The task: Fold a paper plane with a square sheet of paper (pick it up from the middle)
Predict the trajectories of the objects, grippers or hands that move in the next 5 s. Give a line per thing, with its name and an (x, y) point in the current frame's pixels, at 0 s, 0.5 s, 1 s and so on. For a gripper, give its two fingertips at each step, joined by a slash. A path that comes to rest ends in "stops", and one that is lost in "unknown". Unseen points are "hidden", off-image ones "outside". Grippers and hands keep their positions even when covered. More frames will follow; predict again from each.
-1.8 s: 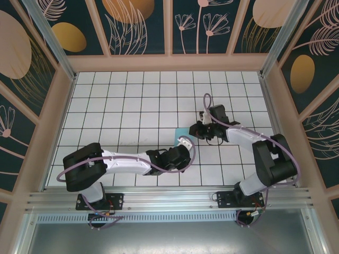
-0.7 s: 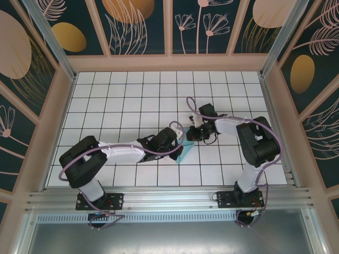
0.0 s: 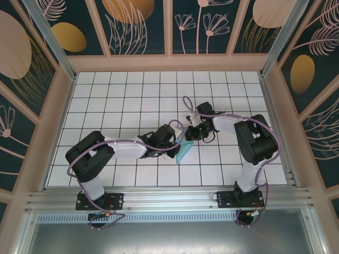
robot's right gripper: (186, 139)/(186, 139) (186, 139)/(186, 139) (186, 139)/(186, 139) (186, 139)/(186, 139) (186, 139)/(186, 139) (186, 139)/(186, 139) (186, 139)/(186, 139) (186, 139)/(186, 139) (184, 134)/(187, 133) (186, 144)/(186, 145) (183, 147)/(183, 147)

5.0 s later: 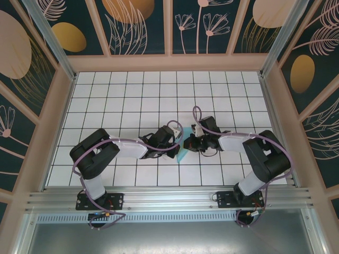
robot's right gripper: (183, 147)/(183, 147) (184, 148)/(185, 148) (185, 150)/(185, 150) (184, 152)/(184, 152) (182, 155)/(182, 155) (181, 155)/(181, 155) (180, 154)/(180, 154) (180, 158)/(180, 158) (190, 147)/(190, 147) (189, 145)/(189, 145) (192, 138)/(193, 138)

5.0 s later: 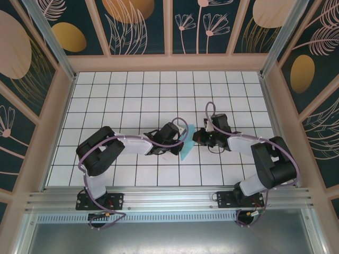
robot's left gripper: (181, 146)/(181, 146) (181, 146)/(181, 146) (181, 146)/(181, 146) (181, 145)/(181, 146) (180, 145)/(181, 146) (176, 136)/(181, 138) (183, 141)/(183, 141) (182, 142)/(182, 142) (182, 142)/(182, 142) (178, 138)/(179, 138) (179, 138)/(179, 138)
robot's right gripper: (192, 138)/(193, 138) (194, 141)/(194, 141) (194, 134)/(194, 135) (195, 137)/(195, 138) (191, 140)/(191, 140) (191, 142)/(191, 142) (191, 142)/(191, 142) (187, 141)/(187, 141) (186, 148)/(186, 148) stops

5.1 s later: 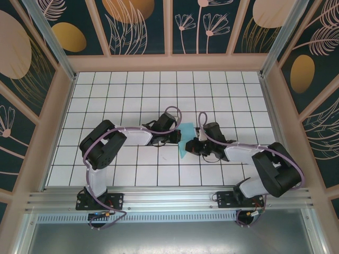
robot's right gripper: (185, 148)/(185, 148) (183, 152)/(184, 152) (181, 153)/(182, 153) (179, 154)/(180, 154) (179, 153)/(179, 154) (180, 153)/(181, 153) (195, 137)/(199, 140) (191, 143)/(196, 146) stops

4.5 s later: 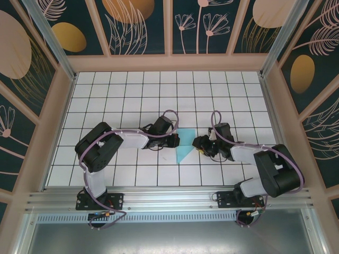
robot's left gripper: (178, 142)/(178, 142) (178, 142)/(178, 143) (178, 142)/(178, 143) (178, 142)/(178, 142) (178, 142)/(178, 142) (178, 142)/(178, 142) (178, 142)/(178, 142) (178, 142)/(178, 142) (178, 142)/(178, 142) (171, 137)/(176, 137) (178, 148)/(184, 150)
robot's right gripper: (192, 144)/(197, 148) (191, 142)/(195, 146) (191, 143)/(195, 146) (192, 142)/(196, 146) (192, 142)/(195, 146) (192, 143)/(196, 146) (191, 143)/(194, 146) (186, 143)/(190, 145) (186, 145)/(188, 146) (187, 145)/(187, 145) (184, 143)/(184, 143)

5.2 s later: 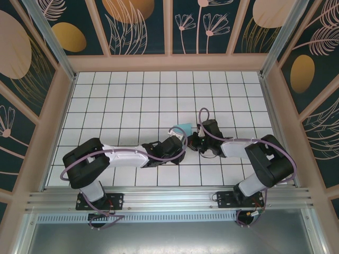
light blue paper sheet: (182, 139) (183, 139) (183, 139) (181, 142) (179, 142) (178, 143) stops
robot's left gripper: (176, 150)/(182, 153) (177, 149)/(182, 151) (179, 150)/(179, 150) (179, 153)/(179, 153) (176, 153)/(176, 153) (173, 153)/(173, 153) (171, 154)/(171, 154) (169, 153)/(169, 153) stops
robot's right gripper: (184, 143)/(184, 143) (184, 143)/(184, 143) (184, 143)/(185, 143) (185, 138)/(189, 141) (189, 134)/(192, 136) (186, 143)/(186, 143) (184, 144)/(184, 144) (183, 144)/(183, 145) (182, 145)/(182, 145) (175, 142)/(175, 142) (171, 142)/(171, 142)

